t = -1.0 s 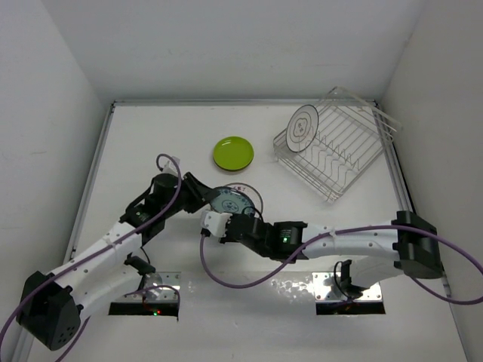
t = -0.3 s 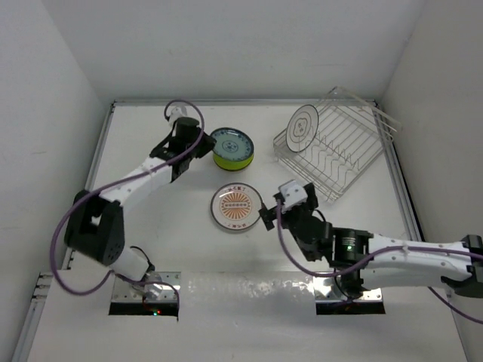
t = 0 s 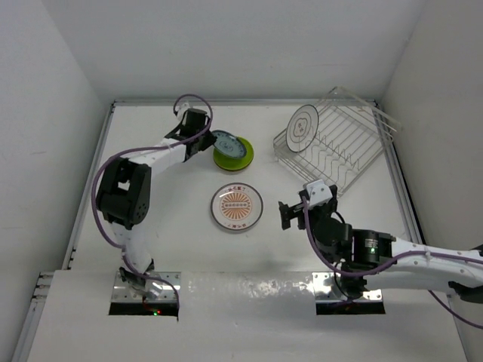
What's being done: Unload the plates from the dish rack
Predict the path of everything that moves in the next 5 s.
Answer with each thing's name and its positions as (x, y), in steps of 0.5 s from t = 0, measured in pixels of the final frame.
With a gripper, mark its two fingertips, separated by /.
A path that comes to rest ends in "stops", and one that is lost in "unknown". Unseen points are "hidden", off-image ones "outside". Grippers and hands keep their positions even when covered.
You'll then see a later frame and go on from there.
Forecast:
white plate with dark rim: (302, 128) (302, 128) (302, 128) (302, 128) (302, 128) (305, 117) (303, 103) (246, 150) (240, 177) (226, 188) (222, 202)
robot's left gripper: (212, 139)/(213, 138) (204, 154)/(224, 142) (178, 166)/(203, 159) (168, 182)/(195, 180) (168, 181)/(195, 180) (168, 181)/(194, 179) (154, 178)/(181, 172) (168, 164)/(189, 154) (196, 176)/(206, 161) (202, 178)/(202, 178) (202, 194)/(202, 194)
robot's right gripper: (280, 200)/(309, 188) (294, 179)/(322, 178) (284, 121)/(305, 133) (288, 105)/(300, 112) (293, 110)/(298, 113) (301, 113)/(301, 113) (303, 75)/(303, 75) (253, 162)/(253, 162) (235, 197)/(235, 197) (221, 214)/(219, 189) (258, 187)/(284, 166)

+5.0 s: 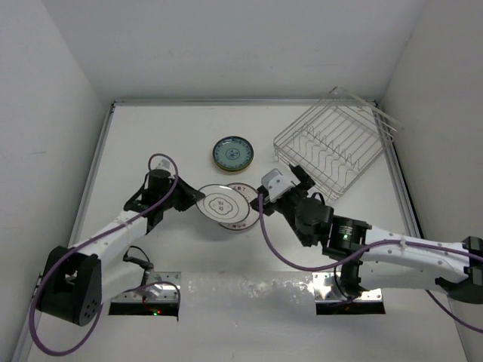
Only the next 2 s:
white plate with dark rim: (223, 204) (234, 205) stops
robot's left gripper: (203, 195)/(203, 194) (203, 196)/(220, 183) (164, 170)/(188, 159) (133, 168)/(162, 158) (119, 179)/(148, 168)
robot's right gripper: (260, 186)/(287, 166) (278, 183)/(306, 171) (310, 179)/(340, 176) (329, 190)/(359, 191) (337, 194)/(369, 194)

